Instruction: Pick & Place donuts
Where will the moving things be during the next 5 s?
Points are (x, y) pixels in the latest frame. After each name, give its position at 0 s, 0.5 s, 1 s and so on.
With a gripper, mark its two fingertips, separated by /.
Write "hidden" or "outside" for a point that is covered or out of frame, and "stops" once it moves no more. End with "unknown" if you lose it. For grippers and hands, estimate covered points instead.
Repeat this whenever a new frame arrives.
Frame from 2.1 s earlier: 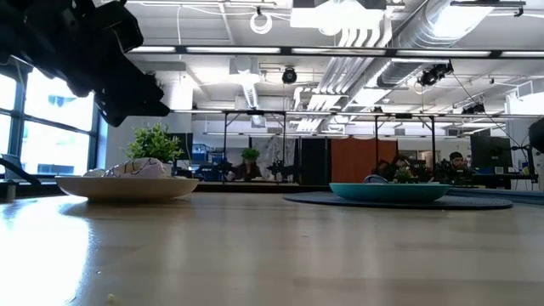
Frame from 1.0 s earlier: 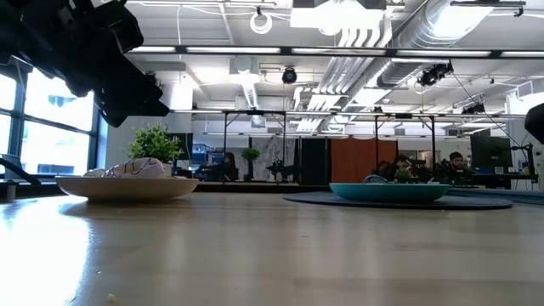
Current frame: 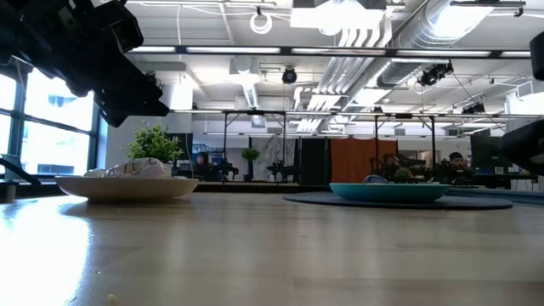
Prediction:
pale green donut: hidden hidden hidden hidden hidden (375, 125) (379, 180) hidden (378, 169) (371, 163) (367, 160)
robot's right gripper: outside outside outside outside outside (370, 126)/(370, 126) (380, 189)/(381, 189) (375, 187)/(380, 187) (386, 177)/(392, 179) (367, 163)/(372, 167) (365, 161)/(371, 166)

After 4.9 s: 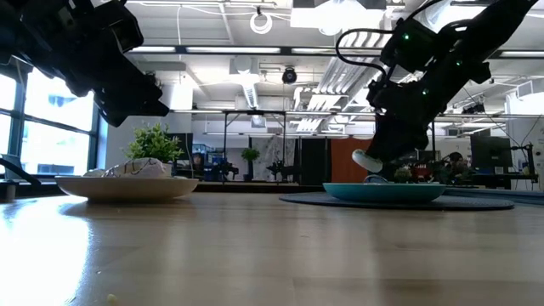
robot's left gripper: (166, 110)/(159, 95) (170, 108)/(163, 97) (190, 79)/(193, 66) (226, 58)/(231, 42) (308, 121)/(320, 113) (350, 140)/(363, 133) (328, 159)/(342, 156) (310, 90)/(319, 81) (209, 53)/(214, 44) (10, 107)/outside outside
robot's right gripper: (365, 162)/(372, 167) (367, 162)/(373, 168) (368, 164)/(373, 168) (363, 159)/(368, 164) (364, 161)/(373, 168) (355, 151)/(363, 160) (359, 153)/(366, 161) (346, 127)/(346, 136) (319, 78)/(315, 84) (319, 96)/(317, 99) (320, 102)/(318, 104)

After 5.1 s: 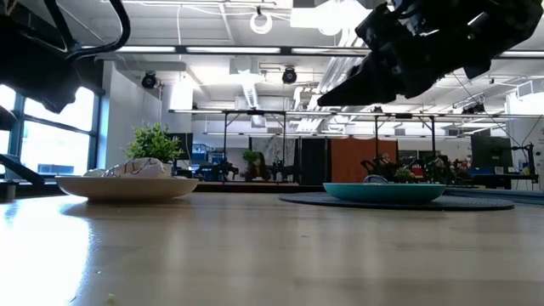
pink frosted donut: hidden hidden hidden (307, 79) (325, 74) (336, 76) (339, 73) (342, 66) (350, 46) (358, 29) (359, 71)
robot's left gripper: outside outside (270, 125)/(270, 124) (307, 86)/(307, 85) (320, 94)/(320, 93) (340, 80)/(340, 79) (338, 84)/(338, 83) (339, 78)/(339, 77) (352, 56)/(352, 55) (358, 38)/(358, 37) (359, 52)/(359, 50)
robot's right gripper: (321, 100)/(318, 103) (341, 74)/(326, 76) (358, 82)/(341, 67) (350, 83)/(336, 66) (343, 69)/(330, 54) (353, 66)/(337, 52) (355, 73)/(339, 60) (372, 39)/(354, 27) (373, 34)/(355, 23) (373, 33)/(354, 23) (369, 39)/(363, 36)

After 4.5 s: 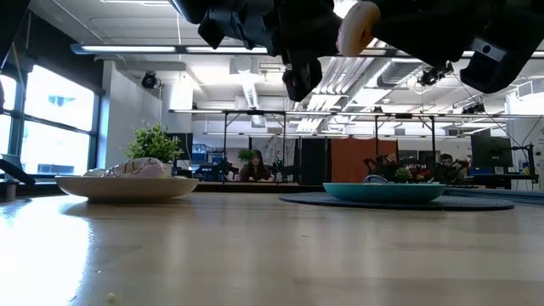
pink frosted donut: (358, 29) (359, 71) (361, 112) (369, 141) (382, 159) (386, 178) (383, 183) stops
robot's left gripper: (358, 38)/(358, 37) (359, 52)/(359, 50) (353, 89)/(356, 78) (327, 70)/(331, 59) (324, 69)/(328, 58) (324, 70)/(328, 58) (324, 70)/(327, 58) (308, 52)/(311, 39) outside (167, 21)/(165, 13) (145, 57)/(139, 49)
robot's right gripper: (373, 33)/(354, 23) (369, 39)/(363, 36) (383, 116)/(380, 115) (379, 146)/(379, 145) (392, 165)/(392, 163) (386, 169)/(387, 167) (388, 177)/(386, 172) (388, 116)/(385, 115) (426, 23)/(420, 31) (447, 39)/(442, 46) (453, 29)/(448, 35)

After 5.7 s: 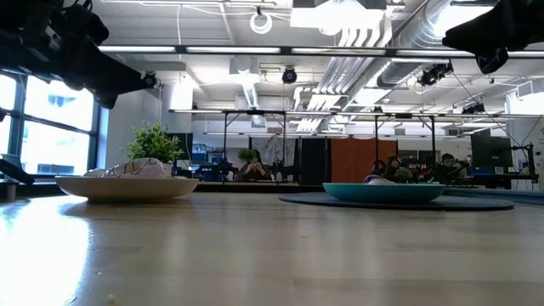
robot's left gripper: (146, 82)/(140, 75) (146, 82)/(140, 75) (147, 82)/(141, 76) (146, 88)/(140, 81) (142, 105)/(135, 99) stops
robot's right gripper: (447, 36)/(443, 42) (447, 38)/(442, 43) (467, 29)/(457, 35) (458, 50)/(449, 55) stops

